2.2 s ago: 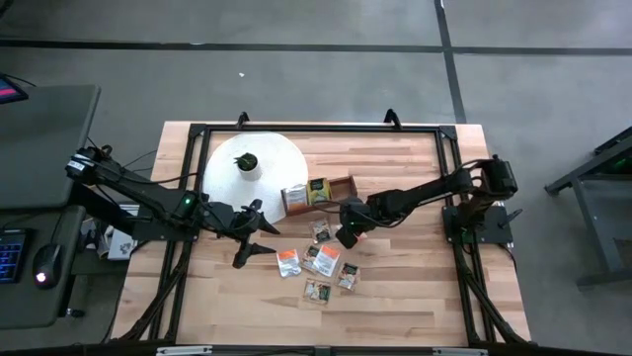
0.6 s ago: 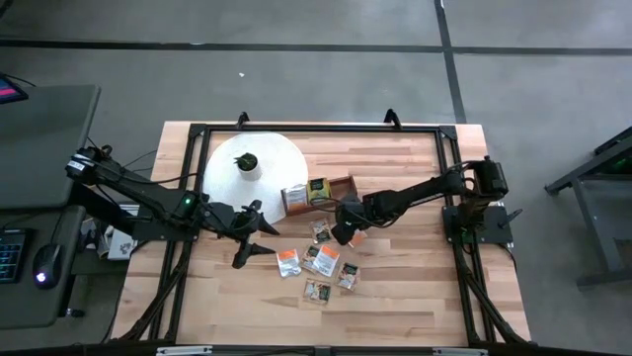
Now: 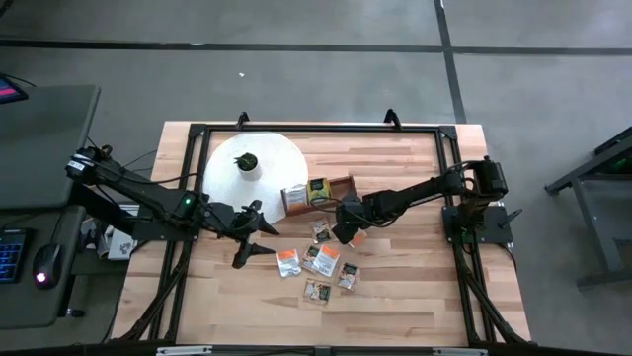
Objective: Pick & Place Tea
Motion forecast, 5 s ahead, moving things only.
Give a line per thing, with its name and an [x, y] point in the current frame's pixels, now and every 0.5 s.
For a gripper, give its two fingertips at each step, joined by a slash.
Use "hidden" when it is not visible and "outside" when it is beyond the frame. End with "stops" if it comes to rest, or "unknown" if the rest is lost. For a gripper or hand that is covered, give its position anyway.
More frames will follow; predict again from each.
white and orange tea packet: [350, 233] [351, 232] [349, 231] [339, 219] [328, 207] [316, 203] [311, 205] [310, 206] [309, 206] [308, 206] [300, 206]
robot's left gripper: [279, 236]/[275, 253] [279, 236]/[275, 253] [279, 235]/[276, 252] [283, 229]/[280, 246] [287, 208]/[289, 224] [293, 197]/[297, 210] [299, 198]/[301, 212] [298, 195]/[301, 209] [298, 196]/[300, 207] [299, 201]/[299, 201] [299, 201]/[299, 201]
robot's right gripper: [350, 231]/[355, 226] [353, 228]/[353, 228] [351, 224]/[351, 224] [343, 211]/[343, 211] [326, 193]/[326, 193] [316, 187]/[316, 187] [310, 189]/[310, 189] [307, 192]/[307, 192] [306, 192]/[306, 192] [306, 192]/[306, 192] [300, 203]/[302, 197]

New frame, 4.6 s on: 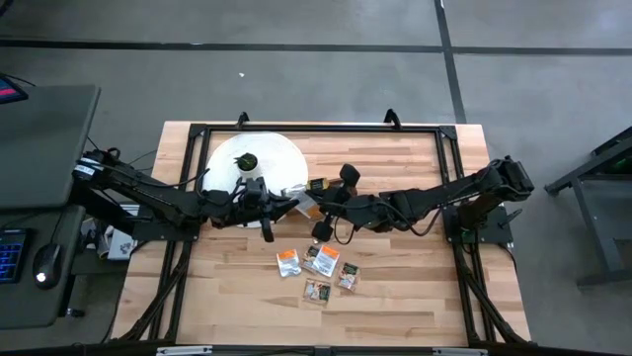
white and orange tea packet: [308, 206] [299, 206] [289, 207] [279, 208] [289, 201] [293, 199] stops
robot's left gripper: [299, 201]/[299, 201] [299, 202]/[299, 202] [293, 204]/[293, 204] [289, 193]/[289, 193] [297, 197]/[297, 197] [290, 198]/[290, 198] [291, 200]/[292, 202] [293, 190]/[297, 204] [273, 199]/[276, 215] [253, 229]/[258, 244] [251, 234]/[256, 249]
robot's right gripper: [306, 193]/[306, 193] [299, 205]/[303, 194] [329, 203]/[335, 188] [341, 217]/[346, 202] [341, 216]/[346, 202] [341, 217]/[346, 202] [341, 217]/[346, 202] [341, 220]/[346, 206] [320, 253]/[323, 238] [300, 280]/[300, 266] [296, 273]/[294, 258]

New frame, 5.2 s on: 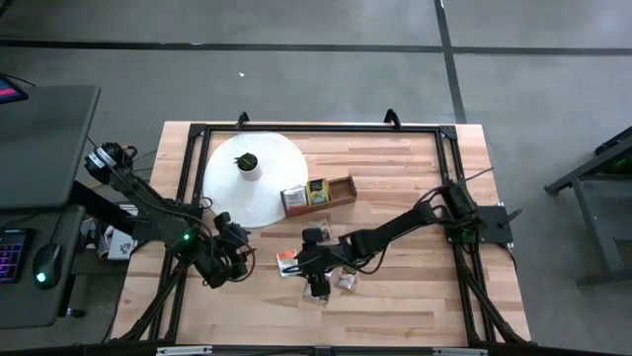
white and orange tea packet: [288, 263] [288, 263] [288, 263] [288, 266] [288, 270] [285, 273] [284, 279] [284, 277] [286, 267] [289, 256] [292, 243]
robot's left gripper: [251, 234]/[256, 249] [251, 234]/[257, 249] [252, 234]/[257, 249] [252, 235]/[257, 250] [255, 240]/[259, 255] [271, 252]/[271, 270] [277, 263]/[274, 281] [275, 262]/[272, 281] [272, 264]/[269, 282] [271, 258]/[271, 276] [272, 247]/[276, 263]
robot's right gripper: [296, 275]/[294, 260] [297, 277]/[295, 263] [298, 276]/[297, 265] [297, 270]/[297, 269] [295, 276]/[295, 276] [294, 275]/[294, 275] [292, 273]/[292, 273] [292, 272]/[292, 272] [292, 267]/[292, 267] [297, 257]/[297, 257] [301, 246]/[301, 246]

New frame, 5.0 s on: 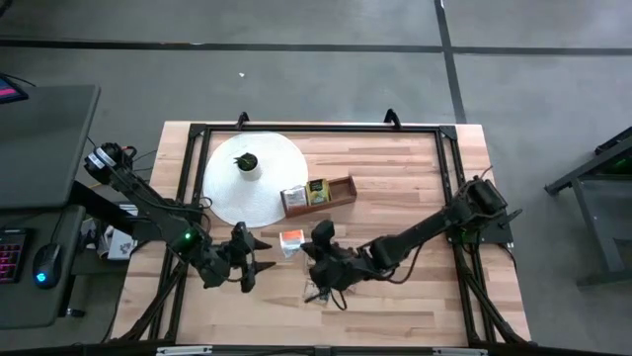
white and orange tea packet: [292, 243] [298, 242] [298, 236] [297, 234] [296, 233] [295, 230] [294, 228] [294, 230] [294, 236] [293, 241] [292, 243]
robot's left gripper: [272, 247]/[276, 263] [289, 238]/[293, 252] [292, 241]/[294, 256] [291, 239]/[294, 253] [289, 235]/[293, 249] [289, 239]/[291, 243] [290, 238]/[290, 238] [288, 238]/[288, 238] [291, 242]/[291, 242] [287, 248]/[287, 248] [287, 249]/[287, 249]
robot's right gripper: [301, 246]/[301, 246] [305, 244]/[305, 244] [306, 240]/[306, 240] [304, 237]/[304, 237] [303, 237]/[303, 237] [303, 237]/[303, 237] [302, 238]/[302, 238] [313, 230]/[313, 226] [312, 243]/[313, 229] [309, 238]/[309, 225] [300, 237]/[299, 226]

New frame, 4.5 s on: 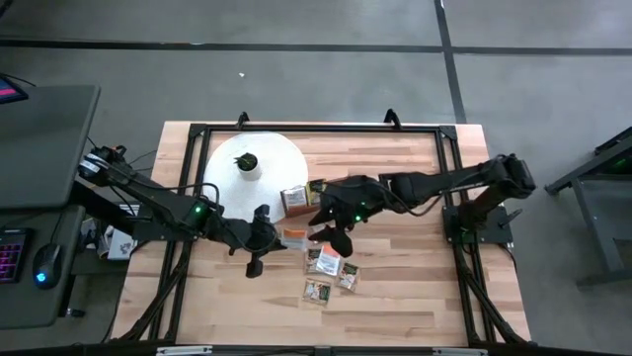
white and orange tea packet: [293, 241] [292, 243] [291, 244] [291, 244] [291, 243] [291, 240] [294, 227] [306, 205] [318, 184] [328, 177] [328, 180]
robot's left gripper: [287, 248]/[287, 248] [287, 249]/[287, 249] [285, 252]/[285, 252] [284, 252]/[284, 252] [285, 252]/[285, 252] [285, 251]/[285, 251] [284, 236]/[284, 236] [283, 224]/[283, 224] [268, 191]/[269, 194] [265, 154]/[268, 185] [303, 153]/[304, 188]
robot's right gripper: [309, 238]/[309, 225] [300, 237]/[299, 226] [293, 244]/[292, 234] [292, 245]/[291, 236] [293, 242]/[292, 237] [290, 237]/[290, 237] [296, 223]/[296, 222] [302, 199]/[303, 198] [340, 179]/[340, 179] stops

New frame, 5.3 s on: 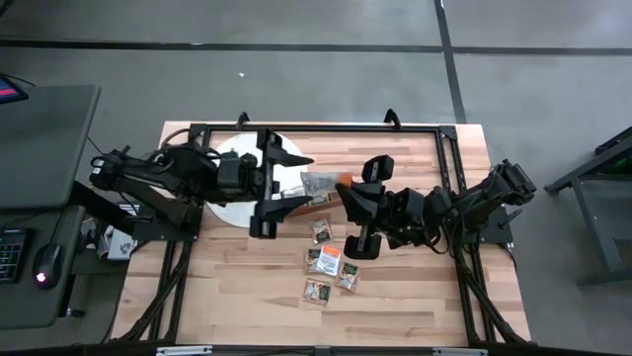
white and orange tea packet: [326, 184] [325, 183] [325, 182] [328, 182] [305, 173] [308, 181] [311, 188] [314, 196] [298, 195] stops
robot's left gripper: [314, 160]/[313, 195] [314, 170]/[313, 188] [314, 179]/[314, 179] [318, 180]/[318, 180] [302, 170]/[302, 170] [302, 177]/[302, 177] [315, 195]/[315, 195] [314, 205]/[314, 205] [306, 196]/[306, 196] stops
robot's right gripper: [341, 181]/[341, 180] [340, 183]/[340, 182] [340, 184]/[340, 183] [352, 190]/[356, 169] [417, 190]/[419, 166] [422, 199]/[426, 176] [422, 205]/[424, 182] stops

